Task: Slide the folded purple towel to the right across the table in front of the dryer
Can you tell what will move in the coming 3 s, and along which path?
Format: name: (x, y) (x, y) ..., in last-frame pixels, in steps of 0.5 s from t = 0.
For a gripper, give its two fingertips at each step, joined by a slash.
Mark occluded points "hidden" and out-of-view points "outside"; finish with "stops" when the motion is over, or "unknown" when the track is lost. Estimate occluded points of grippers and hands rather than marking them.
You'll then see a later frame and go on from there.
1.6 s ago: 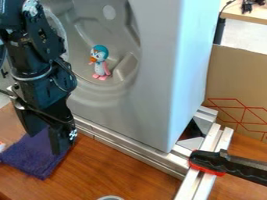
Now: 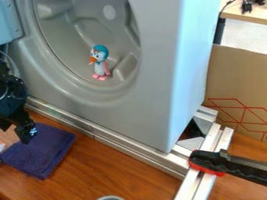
folded purple towel: (38, 150) (38, 150) (38, 150) (47, 152) (62, 155) (87, 170) (93, 175)
black robot gripper: (4, 130)/(25, 143) (11, 136)/(33, 147) (18, 141)/(40, 152) (32, 147)/(54, 159) (48, 150)/(69, 162) (71, 164)/(91, 178) (59, 149)/(80, 161)

